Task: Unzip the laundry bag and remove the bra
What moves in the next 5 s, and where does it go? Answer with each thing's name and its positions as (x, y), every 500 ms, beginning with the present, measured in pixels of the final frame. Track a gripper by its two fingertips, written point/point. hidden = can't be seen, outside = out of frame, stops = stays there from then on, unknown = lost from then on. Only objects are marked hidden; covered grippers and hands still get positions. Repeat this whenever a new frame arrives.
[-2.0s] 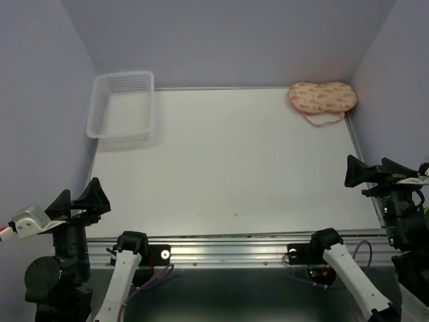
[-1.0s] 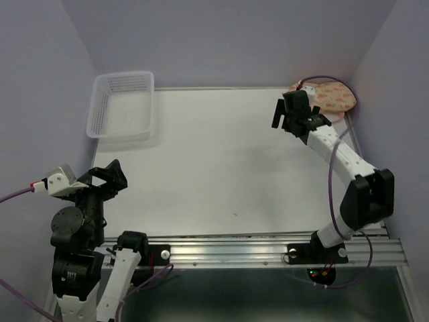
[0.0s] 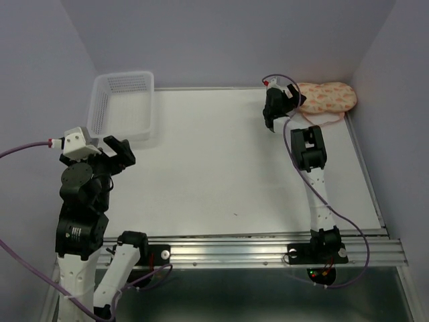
peach patterned laundry bag: (323, 99) (325, 101) (274, 137) (235, 172) (228, 178) (228, 178) (228, 178) (229, 178) (231, 173) stops
robot's left gripper: (100, 148)/(127, 139) (103, 147)/(129, 137) (105, 151)/(130, 141) (119, 153)/(143, 146) (160, 152)/(180, 150) (203, 151)/(223, 154) (206, 158)/(224, 162) (205, 168)/(220, 170) (216, 187)/(227, 189) (214, 170)/(230, 172) (219, 163)/(233, 165)
robot's right gripper: (292, 104)/(306, 97) (302, 109)/(302, 109) (254, 134)/(254, 134) (216, 202)/(224, 191) (220, 188)/(241, 176) (252, 184)/(272, 185) (240, 188)/(254, 191) (243, 187)/(246, 188) (240, 161)/(241, 161) (235, 138)/(251, 136) (258, 179)/(273, 179)

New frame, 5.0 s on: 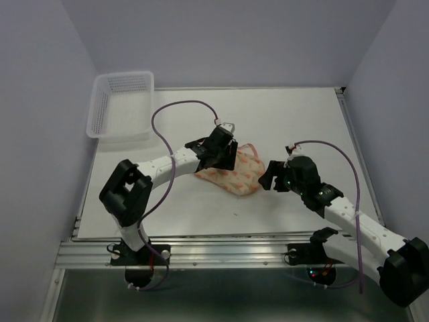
peach patterned laundry bag: (230, 170) (235, 162) (233, 156) (231, 154) (231, 153) (232, 153) (233, 152) stops
robot's left gripper: (219, 163)/(233, 165) (226, 160)/(238, 161) (226, 155)/(238, 153) (225, 152)/(238, 150) (227, 150)/(240, 149) (230, 157)/(243, 156) (231, 157)/(243, 156) (230, 157)/(243, 156) (228, 159)/(241, 158) (225, 150)/(238, 150) (209, 132)/(227, 141)
robot's right gripper: (258, 179)/(273, 179) (253, 188)/(266, 188) (243, 184)/(255, 183) (242, 181)/(251, 180) (241, 180)/(249, 180) (241, 179)/(248, 178) (245, 178)/(250, 178) (246, 175)/(249, 175) (248, 173)/(248, 173) (249, 170)/(249, 170) (245, 177)/(245, 177)

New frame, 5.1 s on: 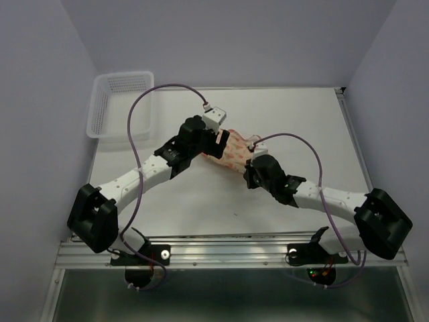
peach patterned laundry bag: (232, 150) (230, 150) (225, 150) (224, 152) (225, 152) (226, 152) (225, 152) (223, 154) (226, 156) (228, 160) (220, 158)
robot's left gripper: (209, 134)/(226, 144) (218, 135)/(231, 149) (225, 145)/(232, 161) (229, 150)/(233, 169) (229, 151)/(233, 169) (231, 151)/(234, 166) (234, 158)/(234, 158) (232, 160)/(232, 160) (225, 161)/(225, 161) (217, 149)/(225, 172) (233, 149)/(245, 171)
robot's right gripper: (244, 175)/(244, 175) (243, 170)/(243, 170) (241, 170)/(241, 170) (239, 169)/(239, 169) (238, 164)/(238, 164) (237, 165)/(237, 165) (237, 162)/(237, 162) (244, 161)/(244, 161) (259, 158)/(259, 158) (252, 162)/(252, 162) (243, 156)/(243, 156)

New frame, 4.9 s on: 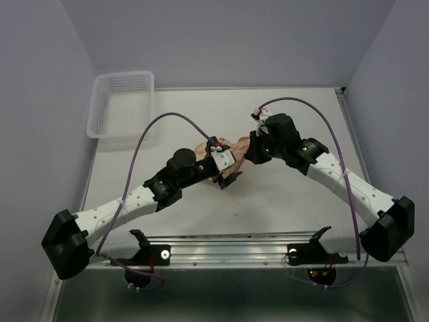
peach patterned laundry bag: (222, 158) (214, 159) (212, 157) (212, 159) (223, 160) (236, 149) (235, 152) (233, 153) (230, 153) (229, 158) (225, 170)
robot's left gripper: (230, 147)/(242, 171) (233, 146)/(248, 161) (237, 155)/(237, 155) (216, 163)/(216, 163) (206, 164)/(210, 167) (209, 153)/(225, 169) (223, 151)/(239, 169) (223, 146)/(235, 167) (232, 161)/(232, 161) (212, 167)/(212, 167) (195, 168)/(200, 173)
robot's right gripper: (244, 156)/(244, 156) (237, 156)/(237, 156) (238, 155)/(238, 155) (244, 151)/(244, 151) (248, 152)/(248, 152) (255, 148)/(255, 148) (243, 157)/(243, 157) (241, 158)/(241, 158) (241, 157)/(241, 157) (246, 154)/(246, 154) (259, 147)/(259, 147)

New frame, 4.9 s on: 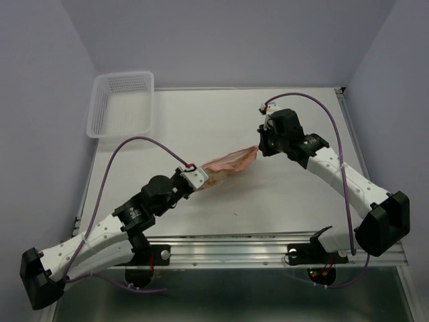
peach patterned laundry bag: (223, 169) (230, 171) (232, 172) (231, 173) (230, 175) (209, 180) (201, 181) (205, 179) (212, 178) stops
robot's left gripper: (198, 170)/(198, 170) (199, 159)/(215, 178) (240, 144)/(258, 161) (246, 149)/(258, 160) (249, 159)/(250, 159) (226, 170)/(226, 170) (217, 169)/(217, 169) (223, 166)/(223, 166) (225, 164)/(225, 164) stops
robot's right gripper: (260, 146)/(260, 146) (256, 148)/(256, 148) (253, 149)/(253, 149) (252, 150)/(252, 150) (252, 150)/(252, 150) (257, 148)/(257, 148) (242, 154)/(251, 150) (228, 157)/(239, 154) (225, 156)/(234, 155) (227, 156)/(230, 156) (229, 156)/(231, 156)

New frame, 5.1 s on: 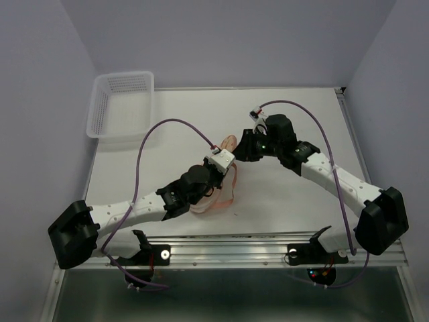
peach patterned laundry bag: (214, 177) (214, 177) (214, 177) (214, 177) (214, 177) (202, 178) (209, 168) (224, 161) (220, 161) (219, 161) (217, 158)
robot's left gripper: (227, 163)/(227, 163) (226, 163)/(226, 163) (225, 162)/(225, 162) (225, 162)/(225, 162) (225, 162)/(225, 162) (215, 168)/(215, 168) (201, 161)/(209, 166) (211, 149)/(229, 166) (238, 151)/(252, 171) (245, 164)/(247, 166) (234, 170)/(234, 170)
robot's right gripper: (229, 156)/(231, 156) (229, 156)/(232, 156) (228, 156)/(232, 156) (228, 158)/(231, 157) (230, 157)/(230, 157) (244, 156)/(244, 156) (253, 153)/(253, 153) (252, 155)/(252, 155) (249, 158)/(249, 158) stops

